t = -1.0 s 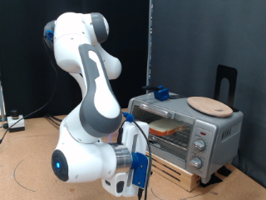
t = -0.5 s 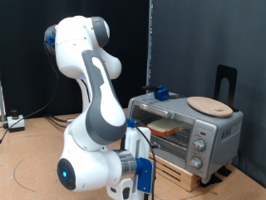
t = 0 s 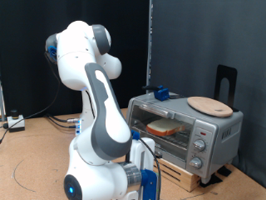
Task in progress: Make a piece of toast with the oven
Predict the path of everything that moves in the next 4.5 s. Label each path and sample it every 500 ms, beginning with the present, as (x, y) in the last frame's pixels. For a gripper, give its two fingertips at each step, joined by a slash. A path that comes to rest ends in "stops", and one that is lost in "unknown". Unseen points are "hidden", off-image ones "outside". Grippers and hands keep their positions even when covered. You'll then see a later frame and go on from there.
gripper: (158, 185)/(160, 158) (173, 182)/(174, 156) (186, 177)/(187, 153) (192, 175)/(193, 151) (193, 171)/(194, 156) (193, 166)/(193, 163) (193, 166)/(193, 163) (194, 166)/(193, 163) (193, 166)/(193, 163) (195, 171)/(192, 155)

